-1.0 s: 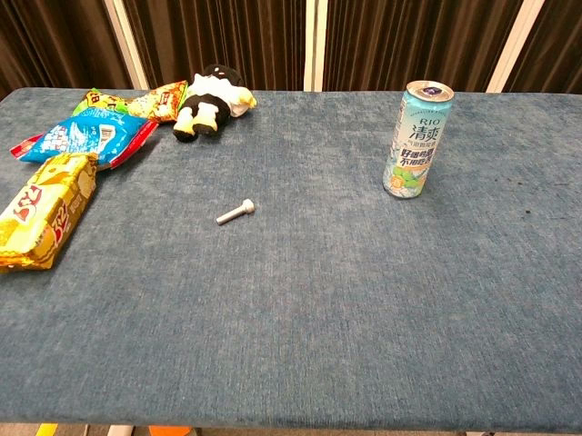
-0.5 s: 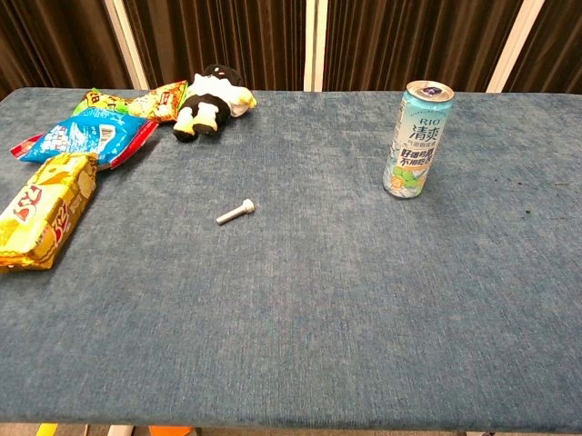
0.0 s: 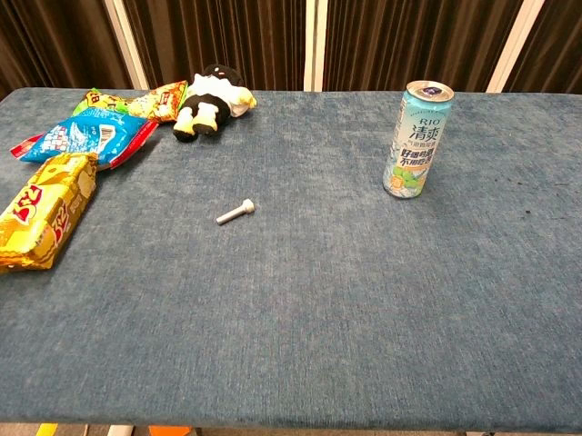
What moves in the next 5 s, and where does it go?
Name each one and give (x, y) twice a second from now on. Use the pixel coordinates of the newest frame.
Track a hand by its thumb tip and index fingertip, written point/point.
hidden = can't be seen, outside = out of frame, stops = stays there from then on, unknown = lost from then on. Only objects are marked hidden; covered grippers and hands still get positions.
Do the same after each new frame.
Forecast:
silver metal bolt: (236, 213) (236, 213) (236, 213) (236, 213) (231, 202) (230, 200) (230, 201) (229, 198) (223, 184) (211, 183) (208, 188)
left robot hand: outside (176, 222)/(207, 166) (209, 228)/(228, 185) (227, 224)/(239, 193) (221, 210)/(229, 188) (220, 208)/(226, 193) (220, 209)/(225, 196) (219, 204)/(224, 193) (211, 183)/(217, 174) (206, 180)/(212, 173) (205, 186)/(213, 177)

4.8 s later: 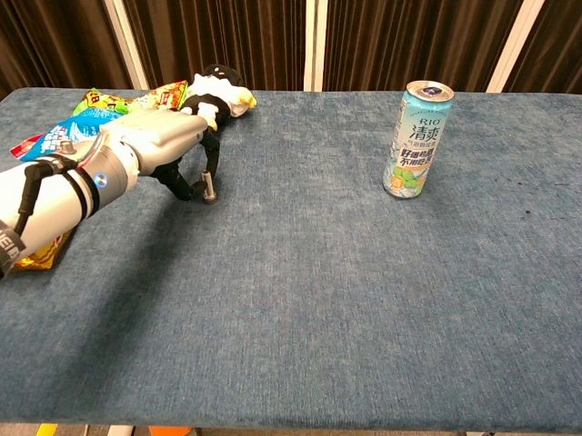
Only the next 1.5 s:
left robot hand: (204, 185)/(210, 178) (206, 186)/(216, 175) (177, 158)/(199, 117) outside

